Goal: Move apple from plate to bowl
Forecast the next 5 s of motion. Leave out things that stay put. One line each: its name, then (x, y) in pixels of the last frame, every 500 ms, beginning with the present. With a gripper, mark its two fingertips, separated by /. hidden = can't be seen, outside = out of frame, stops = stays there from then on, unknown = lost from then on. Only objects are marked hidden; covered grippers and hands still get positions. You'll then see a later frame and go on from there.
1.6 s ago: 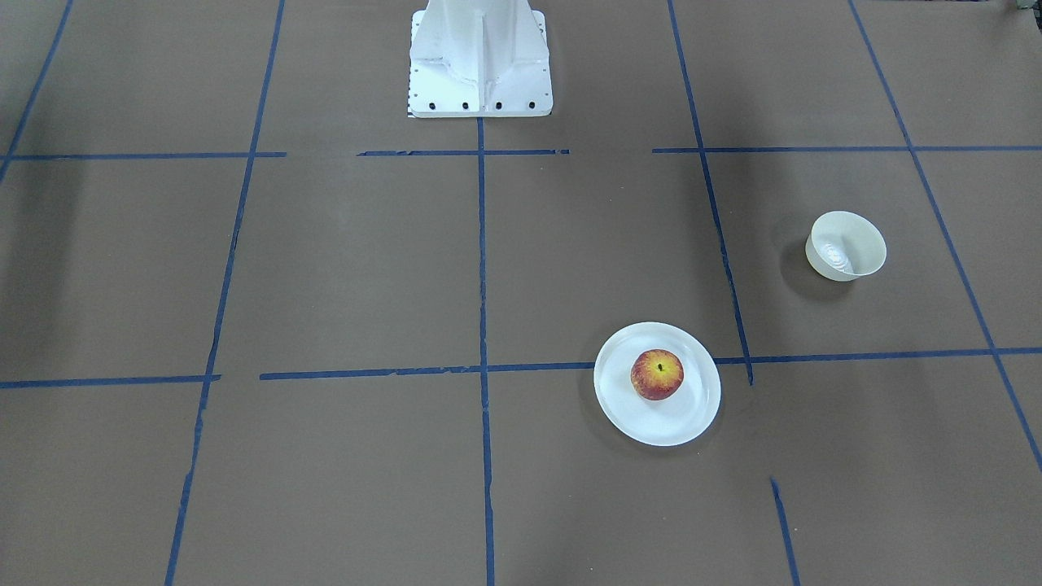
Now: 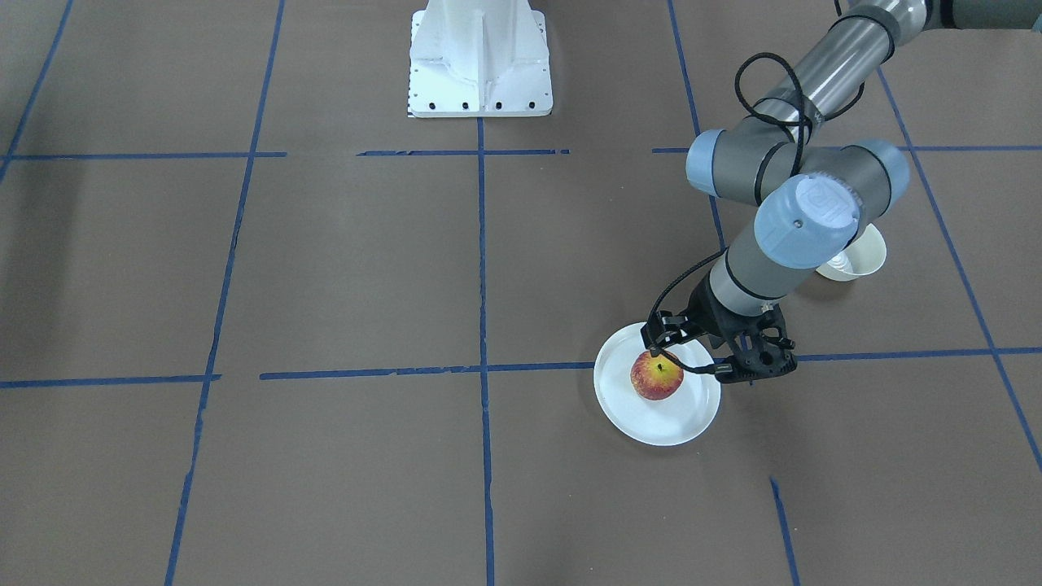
red-yellow apple: (656, 374) (656, 374) (656, 374) (663, 373) (677, 370) (730, 321) (807, 252) (852, 232) (863, 232) (855, 243) (848, 254)
robot's left gripper: (711, 343)/(655, 349) (694, 367)/(637, 374) (685, 371)/(628, 378) (679, 373)/(625, 379) (675, 378)/(633, 382) (739, 325)/(695, 326) (833, 249)/(792, 246) (880, 232)/(840, 229) (875, 244)/(836, 241) (874, 250)/(835, 248) (874, 255)/(829, 252)

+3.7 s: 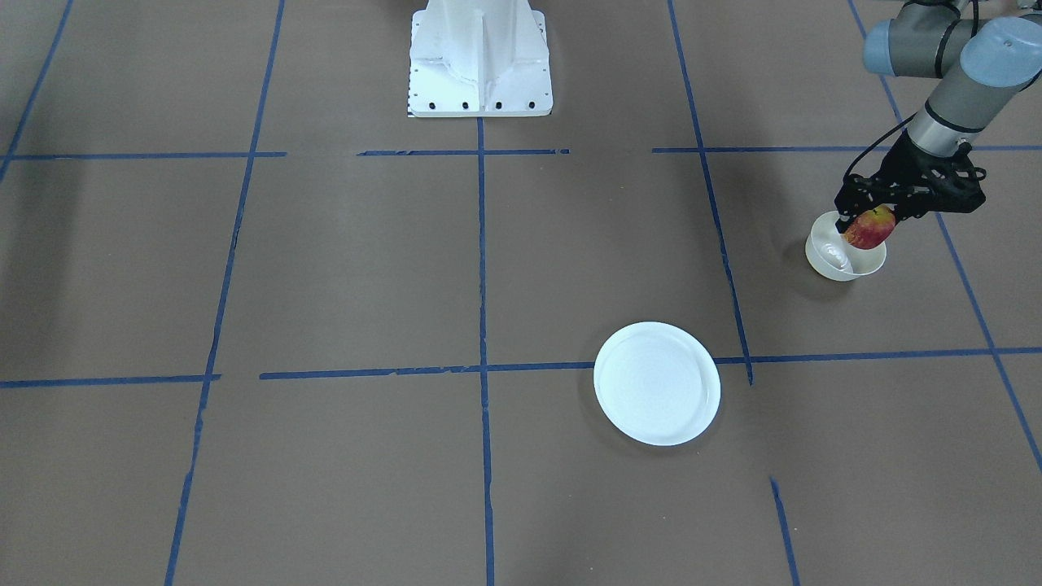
red-yellow apple: (868, 225) (860, 236) (853, 247) (847, 256) stops
robot's left gripper: (881, 236)/(842, 233) (874, 247)/(835, 244) (872, 252)/(833, 250) (874, 255)/(828, 252) (894, 236)/(846, 229) outside/(1006, 200) outside outside outside outside outside

